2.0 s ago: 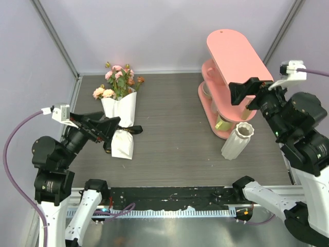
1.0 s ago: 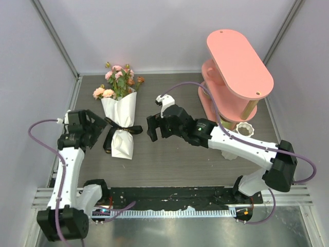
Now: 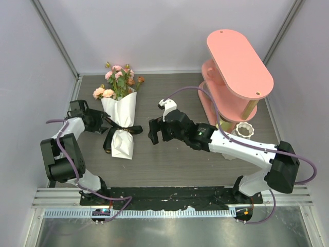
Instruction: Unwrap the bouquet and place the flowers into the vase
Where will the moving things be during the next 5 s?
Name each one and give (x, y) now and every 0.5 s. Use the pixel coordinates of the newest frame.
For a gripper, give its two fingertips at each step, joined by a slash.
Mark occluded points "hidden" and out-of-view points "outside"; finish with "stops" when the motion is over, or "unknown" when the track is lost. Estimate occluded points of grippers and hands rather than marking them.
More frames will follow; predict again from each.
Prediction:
black ribbon with gold lettering: (120, 132) (120, 132) (120, 132) (119, 131) (118, 130) (118, 129) (120, 128) (123, 124) (127, 115) (142, 102) (141, 128)
robot's left gripper: (107, 127)/(109, 116) (108, 124)/(109, 116) (109, 123)/(110, 118) (110, 121)/(110, 120) (111, 110)/(112, 110) (115, 102)/(115, 102) (119, 98)/(119, 97) (114, 100)/(114, 100) (122, 114)/(122, 114) (122, 116)/(122, 116) (121, 110)/(122, 106)
robot's right gripper: (149, 135)/(166, 128) (141, 137)/(157, 129) (134, 136)/(151, 128) (129, 136)/(146, 128) (124, 126)/(138, 119) (117, 116)/(125, 112) (119, 114)/(119, 114) (123, 96)/(124, 96) (132, 81)/(132, 81) (167, 60)/(167, 60) (170, 109)/(170, 109)

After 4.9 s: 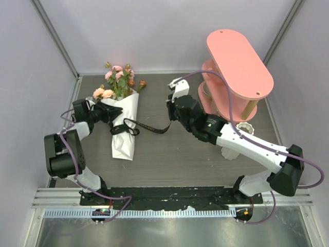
black ribbon with gold lettering: (141, 127) (145, 134) (145, 134) (145, 134) (145, 134) (145, 134) (143, 132) (137, 130) (137, 132) stops
robot's left gripper: (122, 111)/(122, 108) (107, 101)/(112, 95) (112, 115)/(115, 109) (113, 113)/(116, 107) (114, 112)/(117, 107) (114, 112)/(117, 107) (98, 108)/(102, 103) (78, 111)/(83, 104) (95, 111)/(97, 106) (117, 116)/(118, 114) (118, 123)/(120, 118)
robot's right gripper: (169, 105)/(169, 104) (168, 124)/(177, 120) (131, 130)/(140, 125) (132, 131)/(139, 126) (130, 131)/(136, 126) (132, 131)/(133, 130) (120, 122)/(120, 122) (94, 122)/(99, 121) (122, 126)/(131, 121) (131, 126)/(135, 123) (125, 128)/(126, 128)

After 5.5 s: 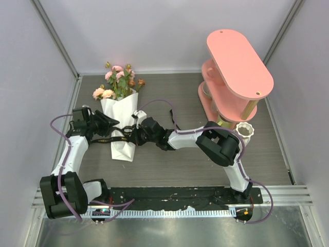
black ribbon with gold lettering: (136, 134) (136, 133) (136, 133) (136, 132) (134, 130) (133, 124) (126, 112) (106, 99) (94, 90) (97, 91) (98, 92)
white wrapping paper: (121, 126) (121, 126) (122, 126) (122, 126) (122, 126) (122, 126) (123, 126) (124, 127) (127, 128) (132, 129) (137, 131)
robot's left gripper: (115, 127)/(118, 122) (117, 131)/(119, 126) (116, 130)/(117, 127) (115, 124)/(115, 124) (112, 117)/(112, 116) (107, 105)/(107, 105) (93, 83)/(94, 83) (73, 53)/(73, 53) (84, 48)/(84, 48) (88, 52)/(88, 52) (88, 56)/(88, 56)
robot's right gripper: (130, 139)/(130, 139) (129, 138)/(129, 138) (129, 138)/(129, 138) (128, 138)/(129, 138) (128, 138)/(129, 138) (131, 140)/(133, 138) (130, 139)/(135, 135) (129, 140)/(136, 135) (117, 133)/(126, 121) (105, 139)/(116, 124) (103, 130)/(115, 117)

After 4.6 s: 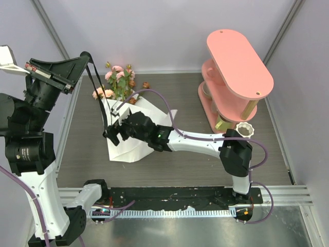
black ribbon with gold lettering: (98, 92) (98, 92) (99, 90) (116, 102) (210, 86) (216, 126) (203, 146) (202, 160) stops
white wrapping paper: (134, 129) (138, 131) stops
robot's left gripper: (88, 54)/(88, 54) (89, 57)/(89, 56) (90, 59)/(90, 59) (91, 85)/(91, 85) (108, 108)/(117, 100) (110, 109)/(120, 102) (111, 111)/(120, 104) (114, 119)/(123, 112) (122, 131)/(135, 127) (138, 126)/(151, 129) (138, 129)/(151, 132)
robot's right gripper: (106, 135)/(118, 121) (98, 124)/(108, 113) (106, 114)/(107, 114) (125, 94)/(126, 94) (217, 59)/(218, 59) (210, 107)/(210, 107) (207, 132)/(207, 132) (210, 150)/(212, 150) (201, 152)/(220, 155) (198, 152)/(216, 152) (195, 160)/(213, 161)

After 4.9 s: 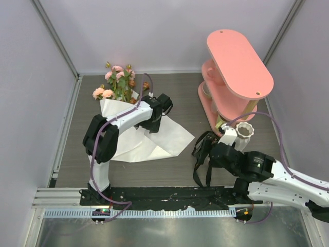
white wrapping paper: (140, 131) (140, 131) (140, 131) (140, 131) (140, 131) (140, 131) (140, 131) (139, 132) (132, 131) (128, 132) (127, 134)
robot's left gripper: (137, 128)/(150, 131) (156, 135)/(168, 134) (163, 125)/(171, 124) (137, 127)/(149, 124) (134, 124)/(147, 122) (140, 122)/(151, 124) (140, 128)/(145, 129) (124, 118)/(124, 118) (78, 133)/(79, 132) (60, 138)/(72, 121) (86, 122)/(97, 111)
robot's right gripper: (196, 155)/(214, 157) (194, 174)/(214, 171) (185, 163)/(195, 161) (172, 168)/(174, 167) (194, 164)/(198, 163) (182, 149)/(199, 146) (184, 153)/(200, 149) (167, 151)/(181, 148) (139, 133)/(150, 132) (130, 136)/(140, 133) (125, 155)/(127, 153)

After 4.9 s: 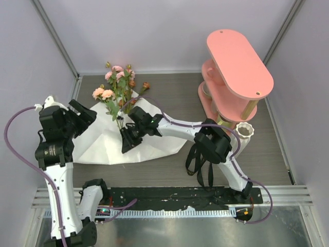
white wrapping paper: (127, 134) (128, 134) (128, 134) (127, 134) (123, 140) stops
pink flower stem: (120, 97) (120, 97) (120, 97) (120, 97) (120, 97) (120, 97) (120, 97) (120, 97) (120, 97) (119, 94) (112, 70)
robot's left gripper: (84, 122)/(95, 111) (105, 128)/(113, 117) (108, 132)/(116, 120) (105, 130)/(114, 119) (79, 114)/(91, 103) (120, 130)/(131, 121) (118, 115)/(125, 112) (119, 118)/(124, 117) (121, 121)/(123, 121) (119, 118)/(120, 118) (118, 104)/(119, 104)
robot's right gripper: (123, 152)/(126, 151) (134, 140)/(144, 133) (135, 136)/(142, 130) (127, 154)/(132, 147) (133, 175)/(138, 166) (143, 164)/(150, 158) (158, 150)/(168, 142) (168, 151)/(178, 143) (169, 153)/(179, 145) (170, 153)/(180, 146) (166, 138)/(178, 132)

